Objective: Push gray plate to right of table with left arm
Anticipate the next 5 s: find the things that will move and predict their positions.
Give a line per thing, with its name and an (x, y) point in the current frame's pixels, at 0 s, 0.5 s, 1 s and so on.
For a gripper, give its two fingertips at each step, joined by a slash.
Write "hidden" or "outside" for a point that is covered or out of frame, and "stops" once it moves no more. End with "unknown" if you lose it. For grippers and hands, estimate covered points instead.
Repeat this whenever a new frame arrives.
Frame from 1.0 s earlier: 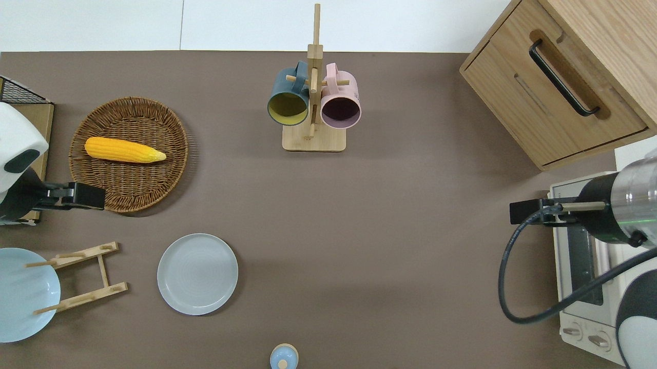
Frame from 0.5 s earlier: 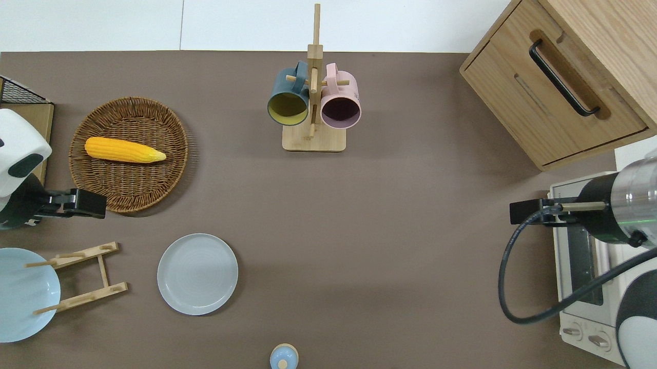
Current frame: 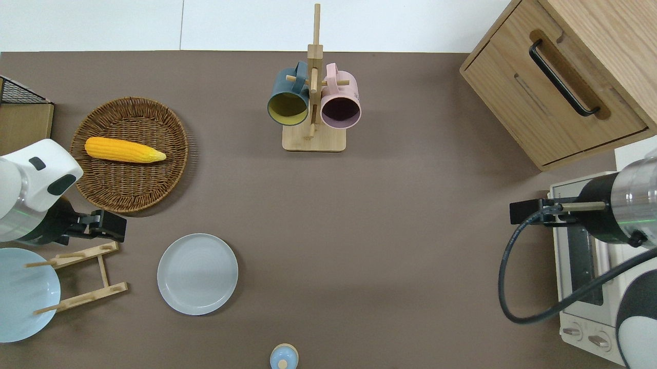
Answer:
gray plate: (197, 274) (197, 274) (197, 274) (197, 274) (197, 274) (199, 274) (207, 274) (230, 272) (261, 271) (295, 271) (330, 270)
robot's left gripper: (121, 237)/(68, 240) (135, 263)/(91, 268) (167, 288)/(132, 295) (167, 294)/(147, 298) (169, 288)/(152, 292) (164, 288)/(163, 288) (170, 286)/(169, 286) (192, 285)/(192, 285) (228, 285)/(227, 286) (261, 286)/(260, 286) (295, 286)/(294, 286)

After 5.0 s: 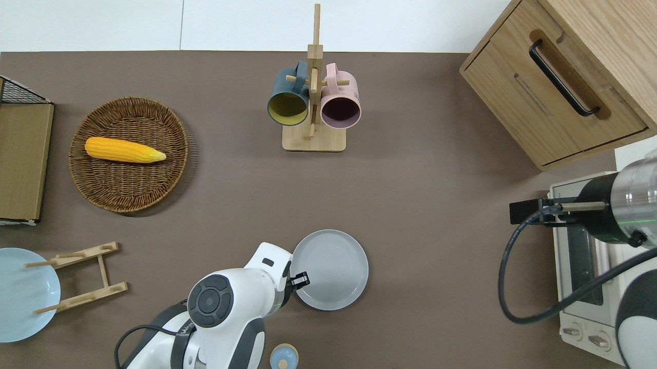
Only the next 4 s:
gray plate: (330, 270) (349, 264) (366, 262) (381, 260) stops
robot's left gripper: (295, 286)/(294, 286) (315, 281)/(315, 281) (333, 278)/(332, 278) (352, 277)/(351, 277) (362, 276)/(350, 283) (368, 268)/(337, 287) (315, 247)/(280, 266) (254, 228)/(217, 245) (203, 228)/(160, 237)

